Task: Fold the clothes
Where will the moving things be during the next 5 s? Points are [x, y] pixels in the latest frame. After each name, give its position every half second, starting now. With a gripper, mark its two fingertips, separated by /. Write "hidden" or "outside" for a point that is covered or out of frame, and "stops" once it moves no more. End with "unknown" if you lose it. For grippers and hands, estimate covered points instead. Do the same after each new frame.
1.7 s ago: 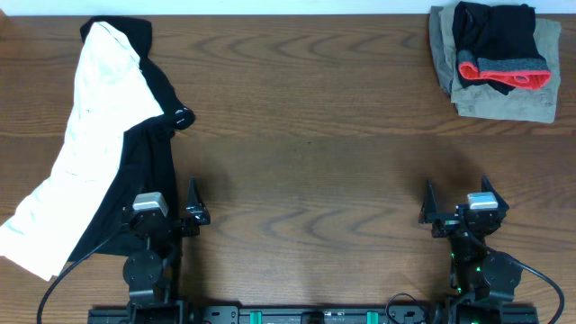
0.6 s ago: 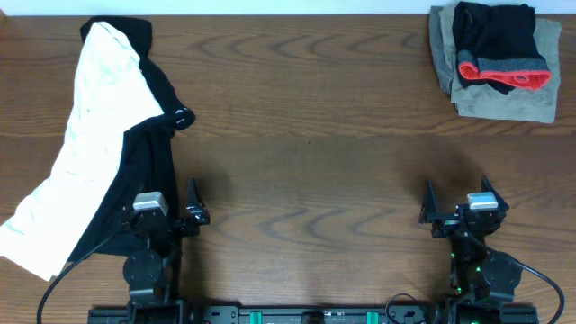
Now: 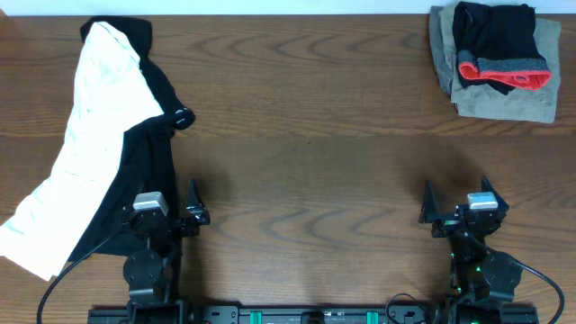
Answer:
robot's left gripper: [147, 187]/[193, 181] [147, 187]/[193, 181] [143, 185]/[190, 179] [138, 156]/[186, 148] [144, 115]/[192, 110] [124, 72]/[169, 62] [119, 85]/[151, 77] [127, 97]/[152, 90] [141, 103]/[151, 101] [142, 102]/[148, 101] [137, 96]/[142, 95]
robot's right gripper: [428, 181]/[479, 177] [431, 177]/[484, 173] [436, 164]/[494, 156] [431, 72]/[482, 51] [417, 47]/[455, 37] [412, 51]/[447, 42] [400, 64]/[439, 56] stops

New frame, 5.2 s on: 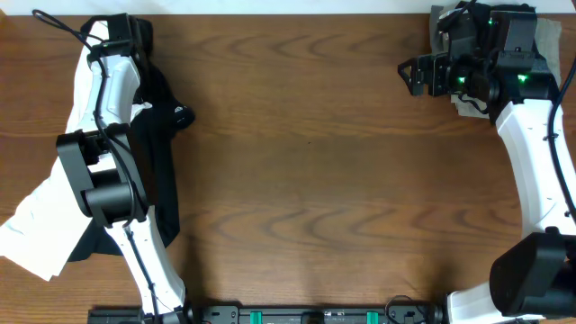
white t-shirt with robot print: [79, 160] [95, 152] [163, 120] [184, 114] [190, 114] [192, 115] [195, 118] [211, 122] [284, 140] [297, 141] [301, 140]
robot's left gripper: [139, 97]/[140, 97] [121, 25]/[122, 25] [203, 0]/[205, 0] [250, 1]/[252, 2] [251, 5]/[252, 5] [250, 13]/[251, 13] [258, 16]/[259, 17] [259, 40]/[261, 41] [256, 43]/[266, 45] [256, 63]/[265, 65] [201, 68]/[210, 68]
robot's right gripper: [399, 68]/[437, 60] [398, 67]/[434, 59] [389, 76]/[420, 68] [331, 65]/[354, 54] [316, 67]/[336, 63] [312, 64]/[332, 57] [297, 61]/[318, 51] [309, 60]/[309, 60] [387, 71]/[387, 71] [399, 70]/[399, 70] [415, 82]/[450, 85]

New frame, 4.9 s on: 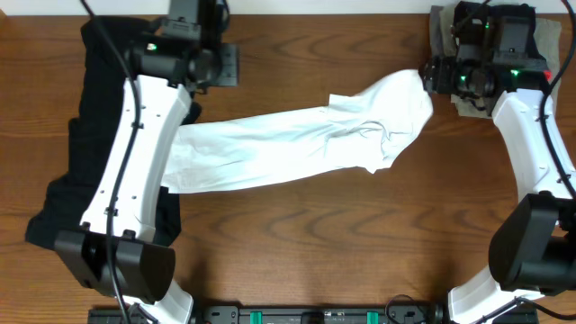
robot's left gripper: [211, 66]/[220, 66] [178, 115]/[186, 114] [176, 141]/[184, 139] [177, 152]/[185, 150] [176, 162]/[183, 160] [190, 177]/[196, 176] [195, 183]/[202, 181] [190, 186]/[199, 183] [197, 186]/[198, 186] [192, 140]/[193, 140] [182, 128]/[189, 125]
robot's right gripper: [419, 72]/[452, 74] [390, 119]/[415, 122] [361, 148]/[382, 149] [373, 153]/[374, 153] [381, 149]/[381, 149] [429, 147]/[429, 147] [429, 145]/[429, 145] stops

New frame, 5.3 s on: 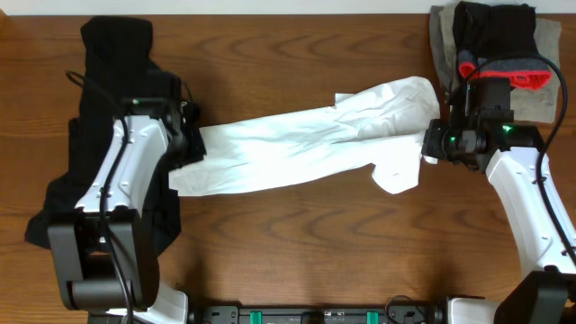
white t-shirt with robot print: [311, 141] [311, 141] [311, 141] [311, 141] [311, 141] [313, 141] [314, 140] [307, 143] [300, 136] stops
robot's left gripper: [183, 162]/[197, 158] [193, 188]/[206, 184] [201, 185]/[202, 185] [200, 187]/[202, 187] [196, 190]/[206, 187] [200, 188]/[201, 188] [191, 160]/[192, 159] [188, 131]/[189, 130] [173, 56]/[196, 49] [176, 130]/[212, 117] [187, 141]/[204, 136]

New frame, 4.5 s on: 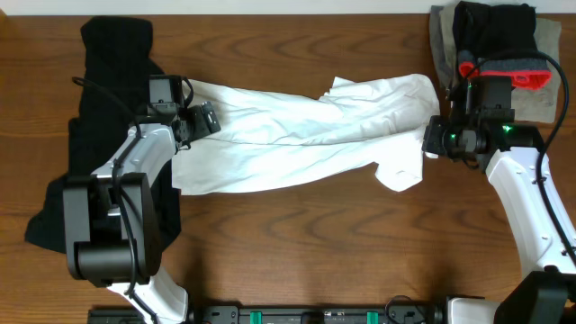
white t-shirt with robot print: [300, 135] [300, 135] [300, 136] [300, 137] [300, 137] [300, 137] [300, 137] [306, 126] [312, 118] [306, 121] [290, 99]
robot's left gripper: [176, 132]/[212, 119] [187, 141]/[204, 137] [193, 140]/[199, 139] [189, 143]/[191, 143] [176, 140]/[191, 137] [192, 151]/[206, 148] [200, 150]/[201, 150] [184, 126]/[185, 126] [140, 117]/[141, 117] [104, 95]/[105, 95] [89, 13]/[90, 13]
robot's right gripper: [429, 136]/[429, 136] [429, 136]/[430, 136] [429, 135]/[430, 136] [430, 134]/[430, 134] [429, 132]/[429, 132] [429, 133]/[429, 133] [429, 133]/[429, 133] [431, 132]/[431, 132] [472, 115]/[472, 115] [510, 83]/[510, 83] [530, 4]/[530, 4]

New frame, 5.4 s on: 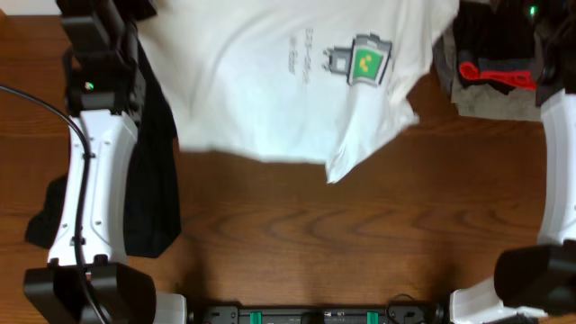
white t-shirt with robot print: [290, 65] [354, 21] [392, 39] [392, 43] [392, 43] [392, 43] [392, 43] [392, 43] [391, 43] [387, 49] [383, 58]
robot's left gripper: outside outside [183, 30]/[186, 29] [297, 56]/[319, 65] [322, 63]/[344, 79] [331, 64]/[353, 82] [337, 63]/[356, 80] [343, 72]/[349, 78] [347, 67]/[348, 68] [287, 33]/[287, 33] [218, 43]/[219, 44]
robot's right gripper: outside outside outside [487, 1]/[487, 1] [486, 5]/[486, 5] [485, 7]/[485, 7] [484, 10]/[484, 10] [483, 12]/[483, 12] [482, 12]/[482, 12] [479, 14]/[479, 14] [466, 35]/[466, 35]

